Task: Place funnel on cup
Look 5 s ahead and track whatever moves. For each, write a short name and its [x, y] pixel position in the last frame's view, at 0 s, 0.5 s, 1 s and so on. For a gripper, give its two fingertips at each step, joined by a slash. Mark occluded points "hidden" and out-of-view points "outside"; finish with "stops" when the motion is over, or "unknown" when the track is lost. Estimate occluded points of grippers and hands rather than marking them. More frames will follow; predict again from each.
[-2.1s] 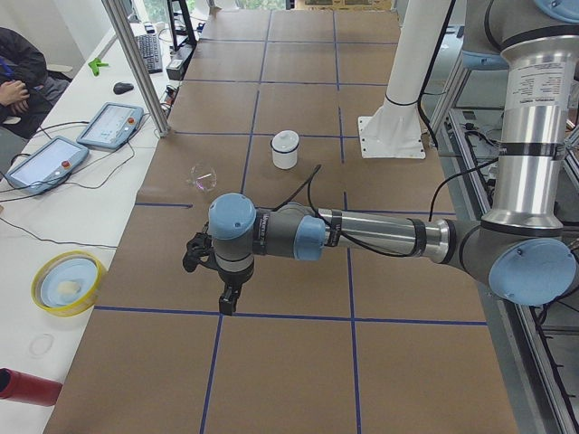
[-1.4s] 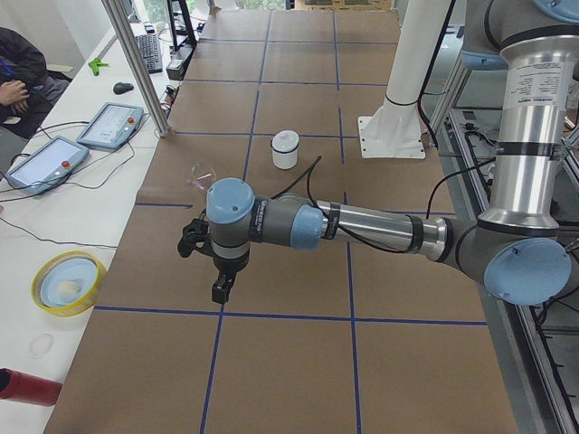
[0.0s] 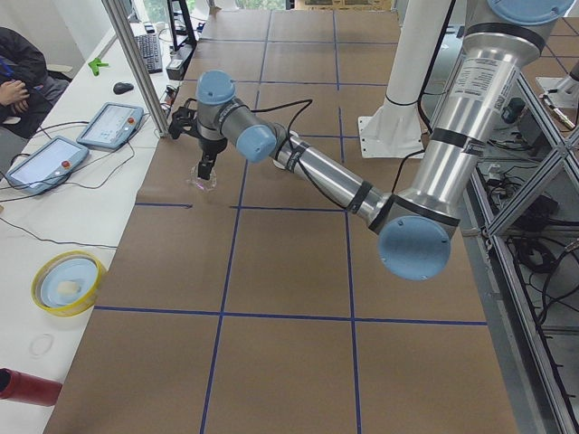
white round lid: hidden [285, 140] [285, 140] [285, 140] [285, 140] [285, 140] [285, 141] [285, 141] [289, 144] [294, 147] [299, 150]
robot's left gripper: [215, 171]/[223, 147] [251, 144]/[254, 125] [272, 141]/[272, 124] [280, 143]/[280, 127] [283, 144]/[282, 129] [283, 144]/[282, 129] [284, 143]/[284, 129] [286, 140]/[285, 134] [286, 132]/[285, 126] [291, 132]/[292, 126] [301, 160]/[301, 153]

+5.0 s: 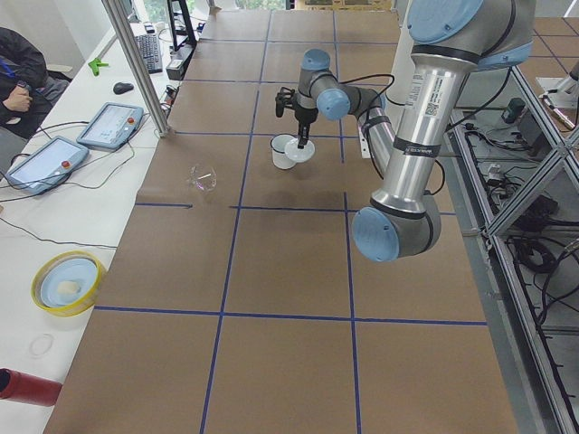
white round lid: [299, 150] [299, 162] [299, 175] [299, 185] stops
robot's left gripper: [301, 160]/[301, 153] [300, 182]/[300, 175] [300, 184]/[300, 178] [299, 184]/[299, 177] [292, 175]/[292, 157] [256, 149]/[250, 127] [224, 154]/[211, 133] [205, 169]/[190, 151] [200, 177]/[187, 162] [195, 171]/[191, 166] [192, 156]/[191, 155]

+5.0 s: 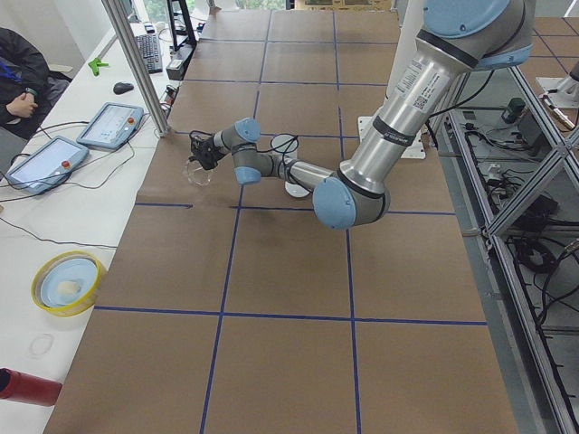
clear funnel: [198, 172] [220, 148] [241, 124] [258, 121] [273, 128] [282, 133] [283, 137] [284, 140] stops
robot's left gripper: [192, 156]/[191, 155] [202, 121]/[201, 120] [240, 106]/[240, 105] [277, 111]/[277, 111] [280, 117]/[280, 116] [283, 124]/[283, 123] [283, 128]/[283, 127] [281, 130]/[281, 130] [281, 132]/[281, 130] [279, 127]/[280, 114] [240, 139]/[251, 124]

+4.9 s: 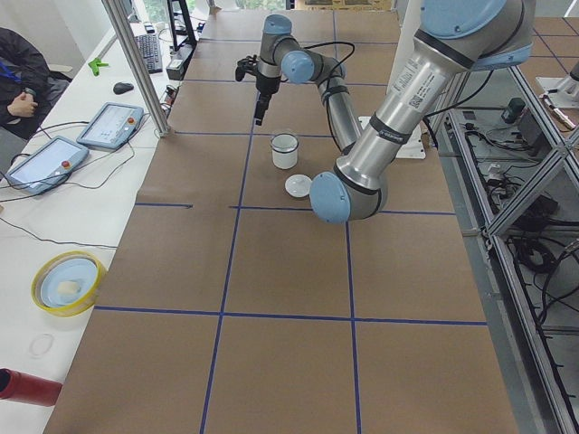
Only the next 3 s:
robot's left gripper: [254, 128]/[262, 114] [206, 193]/[224, 175] [219, 285]/[236, 257] [242, 309]/[254, 277] [248, 315]/[258, 282] stops

